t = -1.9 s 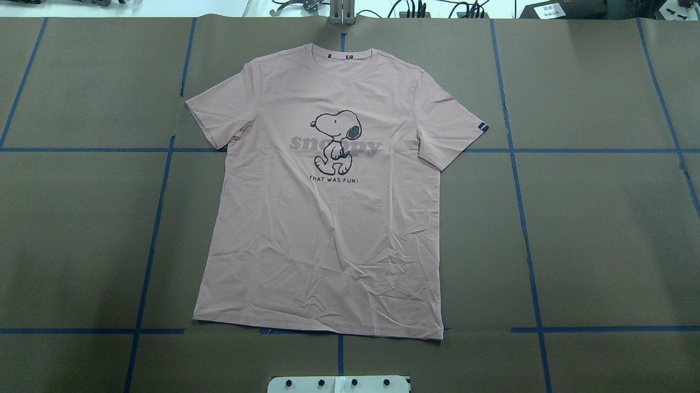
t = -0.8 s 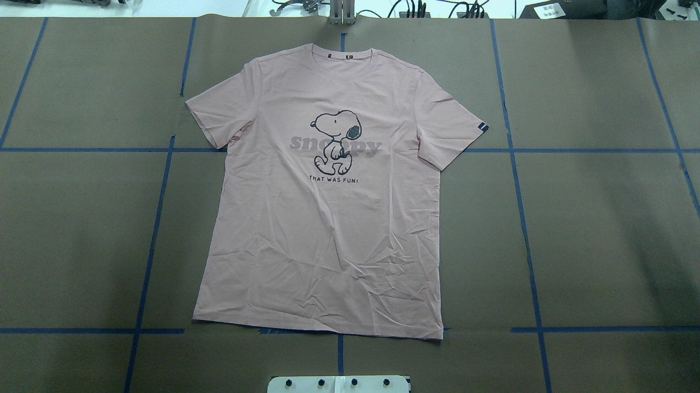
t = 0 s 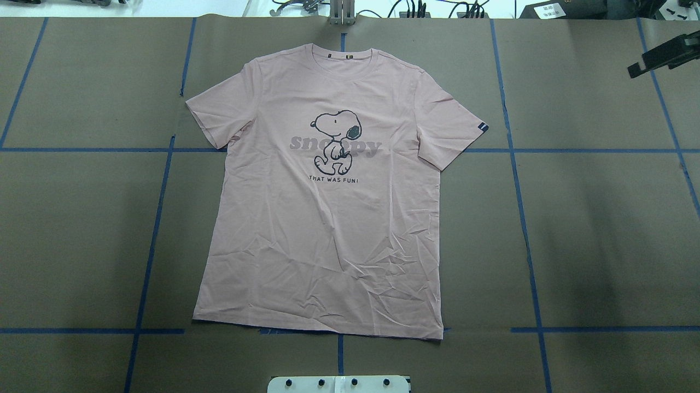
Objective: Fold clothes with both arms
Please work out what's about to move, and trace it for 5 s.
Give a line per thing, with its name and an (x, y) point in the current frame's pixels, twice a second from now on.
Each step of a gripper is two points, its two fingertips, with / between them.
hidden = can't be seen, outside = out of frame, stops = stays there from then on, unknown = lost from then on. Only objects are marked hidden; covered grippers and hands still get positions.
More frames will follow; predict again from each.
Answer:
robot's right gripper: (629, 74)/(665, 66) (514, 97)/(553, 96) (467, 115)/(489, 117) (465, 110)/(486, 112) (464, 117)/(485, 118) (466, 118)/(487, 119) (469, 119)/(490, 120) (471, 121)/(491, 122) (479, 122)/(480, 122) (462, 114)/(463, 114) (408, 108)/(410, 108)

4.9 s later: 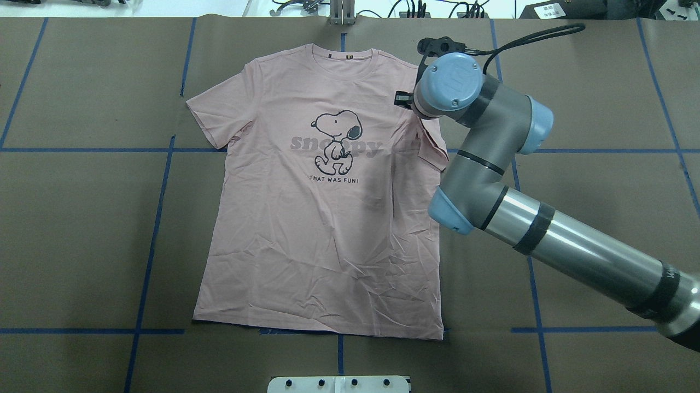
robot's left gripper: outside outside outside (12, 80)/(46, 92) (110, 92)/(141, 92) (160, 93)/(186, 93) (175, 100)/(199, 99) (180, 101)/(202, 101) (184, 102)/(201, 102) (186, 104)/(201, 104) (196, 102)/(197, 102)
robot's right gripper: (418, 108)/(419, 108) (389, 109)/(391, 109) (380, 102)/(390, 103) (383, 80)/(419, 79) (464, 61)/(504, 55) (485, 63)/(525, 56) (488, 66)/(528, 58) stops

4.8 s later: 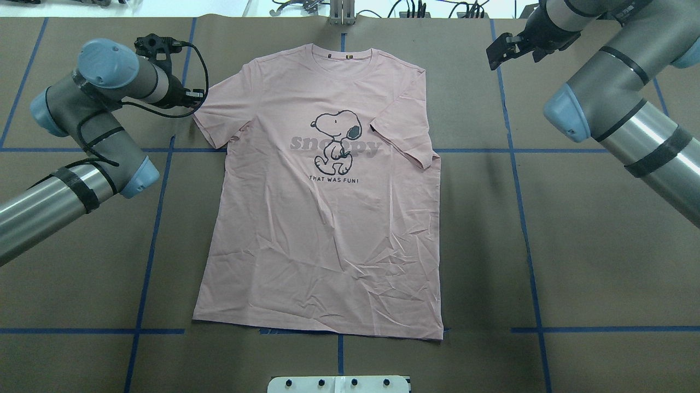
robot's left gripper: (192, 104)/(198, 104) (204, 96)/(205, 96) (243, 85)/(244, 85) (280, 101)/(281, 101) (263, 105)/(295, 104) (226, 141)/(265, 141) (208, 227)/(248, 226) (183, 290)/(222, 287) (185, 304)/(209, 302) (190, 314)/(211, 313) (194, 315)/(212, 314)
robot's right gripper: (491, 66)/(531, 59) (491, 66)/(531, 59) (492, 66)/(532, 59) (492, 66)/(532, 59) (469, 79)/(509, 73) (403, 170)/(447, 172) (391, 291)/(437, 295) (402, 313)/(447, 316) stops

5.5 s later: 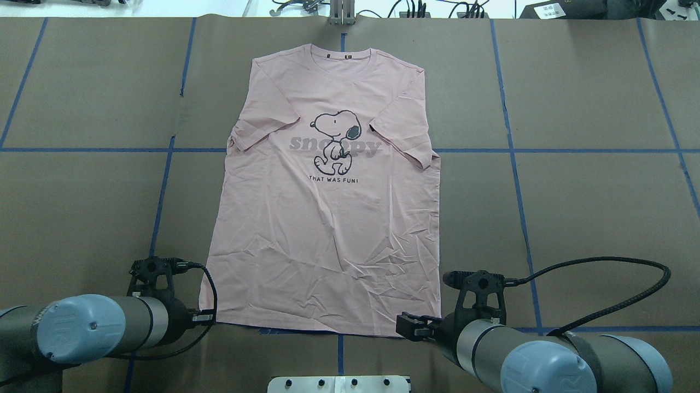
pink Snoopy T-shirt: (328, 199) (328, 199) (328, 199) (328, 199) (328, 199) (328, 199) (329, 199) (330, 198) (326, 229) (326, 233) (319, 186)
robot's left gripper: (203, 315)/(208, 315) (208, 314)/(209, 314) (214, 314)/(215, 314) (216, 314)/(217, 314) (216, 314)/(217, 314) (217, 314)/(217, 314) (217, 314)/(218, 314) (220, 314)/(221, 314) (184, 325)/(185, 325) (181, 258)/(182, 258) (183, 151)/(184, 151)
robot's right gripper: (404, 317)/(448, 319) (408, 321)/(448, 327) (422, 320)/(451, 331) (427, 329)/(455, 341) (428, 341)/(453, 351) (430, 338)/(453, 347) (430, 334)/(436, 336) (437, 321)/(438, 322) (466, 316)/(466, 317) (469, 278)/(470, 278) (436, 175)/(436, 175)

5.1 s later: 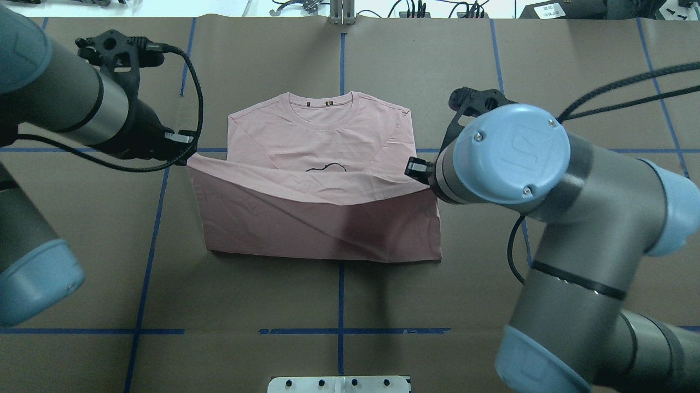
pink Snoopy T-shirt: (318, 181) (314, 170) (316, 167) (317, 167) (318, 168) (318, 168) (318, 168) (318, 168) (318, 168) (318, 168) (291, 153)
robot's left gripper: (184, 145)/(185, 145) (193, 105)/(194, 105) (205, 101)/(206, 101) (212, 114)/(213, 114) (202, 114)/(224, 116) (176, 162)/(213, 164) (196, 220)/(219, 216) (207, 227)/(224, 224) (210, 227)/(222, 225) (207, 216)/(207, 216) (161, 158)/(162, 158)
robot's right gripper: (434, 168)/(435, 168) (417, 118)/(417, 118) (410, 103)/(410, 104) (415, 105)/(415, 105) (404, 99)/(424, 103) (402, 100)/(441, 103) (406, 102)/(446, 105) stops

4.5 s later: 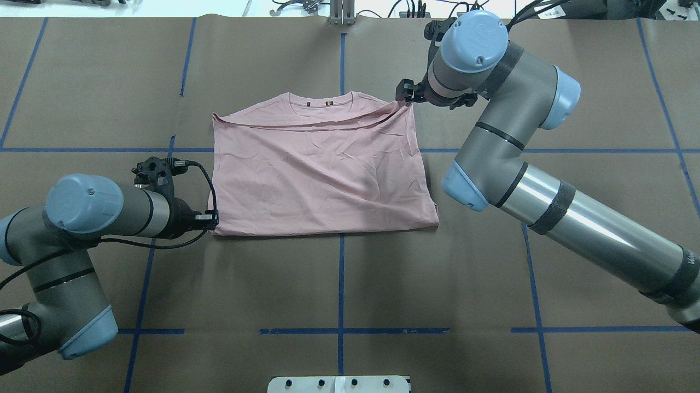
pink Snoopy T-shirt: (318, 168) (291, 153) (263, 138) (252, 132) (250, 131) (250, 131) (250, 131) (250, 131) (250, 131) (251, 132) (272, 143)
robot's left gripper: (206, 216)/(207, 215) (161, 157)/(161, 157) (156, 82)/(156, 82) (150, 59)/(156, 60) (120, 54)/(149, 62) stops
robot's right gripper: (409, 103)/(449, 106) (411, 104)/(450, 107) (412, 104)/(452, 107) (409, 104)/(449, 108) (363, 99)/(398, 108) (322, 112)/(348, 118) (322, 123)/(344, 128) (326, 130)/(344, 133) (333, 133)/(337, 134) (332, 133)/(332, 133) (350, 146)/(351, 147)

